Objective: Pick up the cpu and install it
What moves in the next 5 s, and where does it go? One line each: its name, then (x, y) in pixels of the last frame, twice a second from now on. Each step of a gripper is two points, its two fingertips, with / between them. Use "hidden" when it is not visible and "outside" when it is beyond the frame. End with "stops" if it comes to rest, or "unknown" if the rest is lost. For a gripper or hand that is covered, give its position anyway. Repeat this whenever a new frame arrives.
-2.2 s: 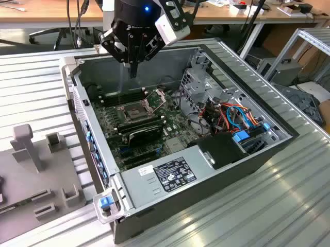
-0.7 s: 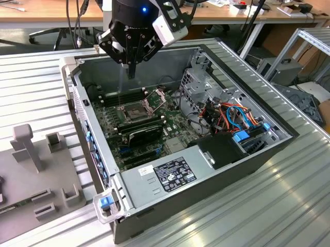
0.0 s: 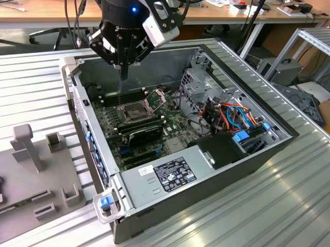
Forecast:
gripper: (123, 77)/(122, 77) (115, 79)/(114, 79) (109, 80)/(109, 80) (105, 80)/(104, 80) (99, 81)/(99, 81) (93, 82)/(93, 82) (87, 83)/(87, 83) (79, 85)/(79, 85) (78, 85)/(78, 85) (78, 85)/(77, 85) (74, 86)/(73, 86)

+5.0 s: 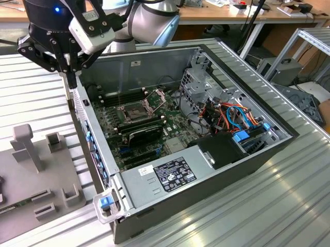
gripper: (74, 86)/(73, 86) (69, 86)/(69, 86) (63, 88)/(63, 88) (59, 88)/(58, 88) (52, 90)/(52, 90) (46, 91)/(46, 91) (38, 93)/(37, 93) (30, 94)/(30, 94) (24, 96)/(23, 96) (15, 98)/(15, 98) (6, 100)/(5, 100)

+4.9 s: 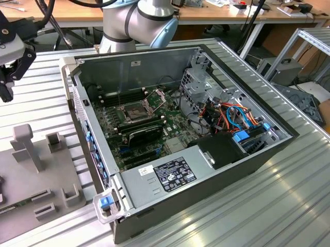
gripper: (8, 99)/(8, 99) outside outside outside outside outside outside outside outside outside outside

